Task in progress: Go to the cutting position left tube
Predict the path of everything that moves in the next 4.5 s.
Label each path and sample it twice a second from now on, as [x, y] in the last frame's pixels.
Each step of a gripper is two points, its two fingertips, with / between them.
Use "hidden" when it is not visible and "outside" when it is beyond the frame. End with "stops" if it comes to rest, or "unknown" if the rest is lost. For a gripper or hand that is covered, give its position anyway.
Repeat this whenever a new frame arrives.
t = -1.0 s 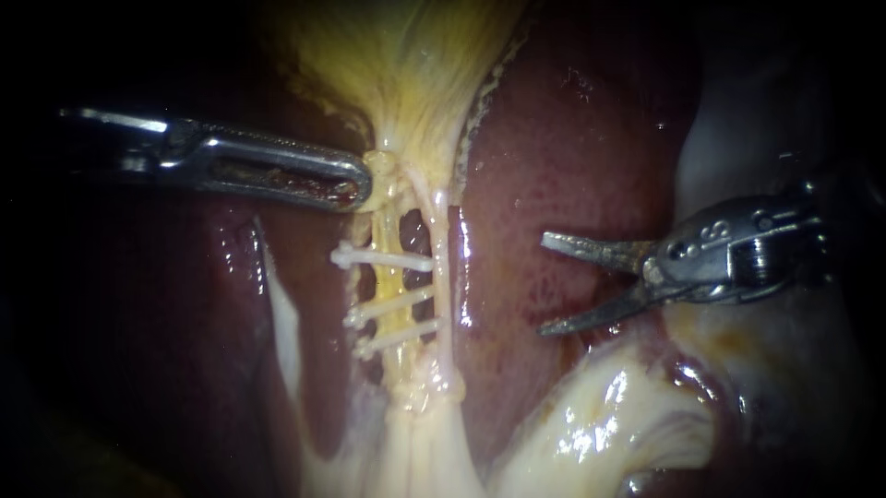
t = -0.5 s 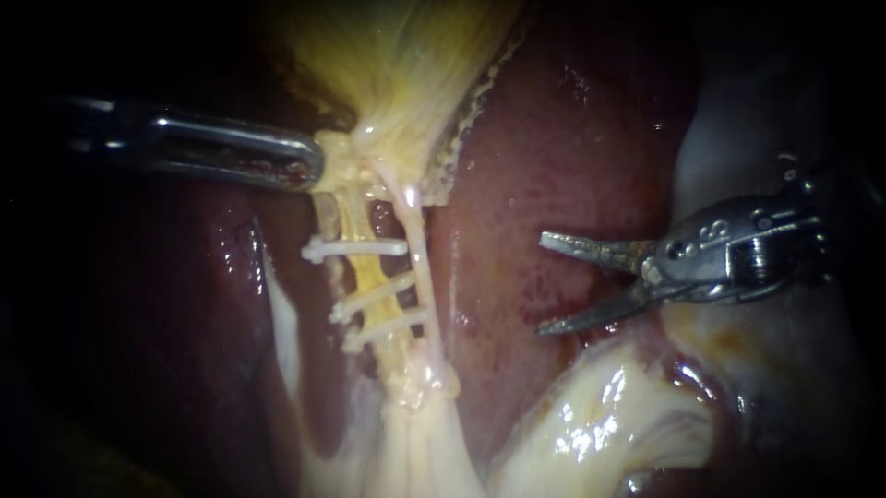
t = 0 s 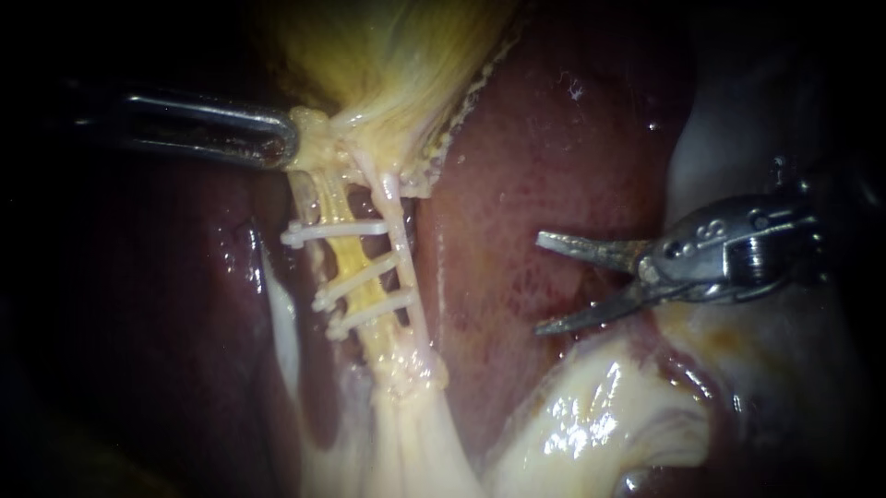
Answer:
yellow duct with three white clips: [352, 263] [354, 268] [355, 269] [356, 270] [357, 271] [351, 272] [340, 273] [327, 274] [333, 274] [339, 274]
left gripper: [299, 136]/[295, 148] [305, 142]/[300, 155] [306, 144]/[301, 157] [306, 146]/[302, 159] stops
right gripper: [537, 238]/[536, 331] [467, 248]/[468, 332] [439, 247]/[430, 321] [411, 247]/[391, 310] [383, 246]/[353, 299] [362, 250]/[331, 300] [326, 248]/[298, 304] [288, 245]/[262, 308] [265, 243]/[258, 306] [242, 242]/[255, 303]

